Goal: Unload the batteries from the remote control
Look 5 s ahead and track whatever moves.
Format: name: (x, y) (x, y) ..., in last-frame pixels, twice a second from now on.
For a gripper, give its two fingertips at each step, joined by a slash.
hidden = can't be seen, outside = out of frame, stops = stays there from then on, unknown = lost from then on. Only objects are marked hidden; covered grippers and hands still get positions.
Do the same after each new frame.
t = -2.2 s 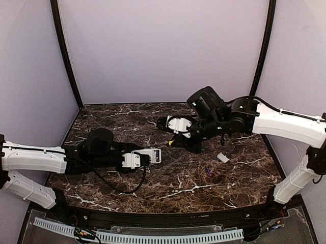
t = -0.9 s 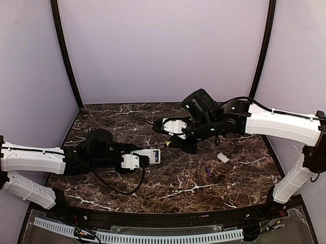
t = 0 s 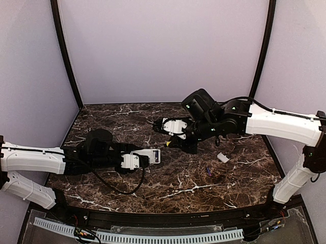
yellow-handled screwdriver: (169, 143) (168, 144) (168, 145) (168, 146) (168, 146) (168, 146) (166, 148) (164, 153) (166, 150) (167, 145) (166, 144)
robot's right gripper: (169, 146)/(170, 142) (170, 145)/(170, 141) (169, 145)/(169, 142) (169, 148)/(169, 145) (169, 148)/(169, 145) (169, 147)/(170, 144) (167, 151)/(168, 147) (166, 157)/(166, 154) (168, 153)/(168, 150) (168, 146)/(169, 143) (167, 147)/(168, 143)

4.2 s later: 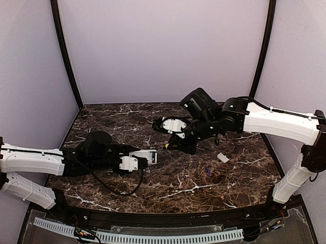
white remote control: (142, 157) (142, 157) (143, 158) (142, 158) (142, 160) (141, 161) (141, 159) (141, 155) (142, 153) (144, 150) (140, 147)
yellow-handled screwdriver: (168, 145) (167, 145) (166, 145) (165, 145) (165, 147) (164, 149) (163, 152) (164, 157) (168, 157) (175, 155) (187, 145)
purple battery: (153, 157) (154, 157) (154, 158) (154, 158) (154, 159) (153, 160) (153, 160) (166, 171) (181, 183) (192, 193) (198, 200)
robot's left gripper: (140, 150)/(140, 164) (141, 150)/(140, 165) (141, 150)/(140, 165) (141, 150)/(140, 165) (140, 151)/(139, 165) (139, 152)/(139, 166) (138, 152)/(138, 165) (139, 147)/(139, 161) (139, 147)/(140, 161) (140, 142)/(142, 156) (139, 140)/(146, 152)
robot's right gripper: (169, 148)/(170, 144) (168, 147)/(169, 143) (167, 147)/(167, 144) (166, 148)/(167, 144) (166, 150)/(166, 146) (165, 151)/(166, 148) (164, 153)/(164, 150) (166, 159)/(166, 156) (167, 158)/(167, 155) (176, 157)/(177, 154) (189, 146)/(192, 144)

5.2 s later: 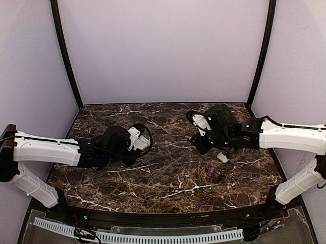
white remote control: (135, 145) (110, 153) (107, 159) (106, 161) stops
yellow-handled screwdriver: (192, 139) (194, 137) (194, 137) (193, 137) (192, 138) (188, 141) (177, 152) (174, 157) (172, 159) stops
purple battery: (200, 204) (204, 209) stops
robot's left gripper: (130, 143)/(140, 151) (105, 149)/(116, 151) (102, 154)/(113, 156) (101, 157)/(112, 159) (97, 157)/(116, 159) (103, 146)/(120, 152) (129, 149)/(139, 161) (151, 153)/(155, 165) (163, 160)/(164, 167) (164, 164)/(165, 168) (164, 167)/(165, 168)
robot's right gripper: (191, 140)/(194, 138) (192, 136)/(195, 135) (192, 136)/(195, 135) (191, 137)/(194, 136) (191, 138)/(193, 137) (186, 140)/(189, 139) (177, 153)/(178, 151) (173, 159)/(174, 157) (172, 160)/(173, 159) stops

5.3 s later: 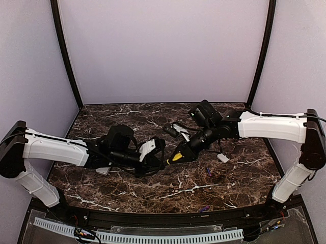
yellow-handled screwdriver: (170, 161) (169, 157) (153, 150) (135, 140) (130, 135) stops
robot's left gripper: (164, 167)/(164, 168) (161, 164)/(162, 165) (146, 157)/(147, 158) (131, 150)/(131, 150) (127, 143)/(127, 143) (126, 142)/(128, 142) (125, 141)/(130, 143) (112, 123)/(129, 127) (87, 115)/(105, 119) (75, 121)/(93, 124) (73, 128)/(91, 131)
robot's right gripper: (170, 162)/(171, 161) (169, 156)/(180, 146) (176, 143)/(190, 133) (176, 143)/(190, 133) (177, 145)/(191, 135) (176, 145)/(190, 135) (177, 145)/(191, 135) (182, 136)/(199, 126) (210, 113)/(228, 106) (231, 112)/(249, 111) (237, 118)/(256, 117)

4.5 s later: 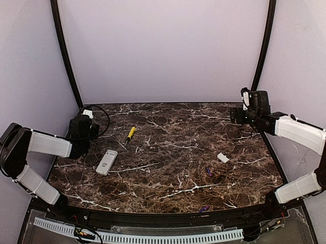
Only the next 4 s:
robot's left gripper: (75, 121)/(92, 125) (73, 129)/(91, 131) stops
robot's right gripper: (231, 113)/(250, 112) (237, 119)/(256, 118) (235, 124)/(254, 120) (238, 124)/(255, 122) (240, 126)/(257, 124) (242, 128)/(258, 126) stops

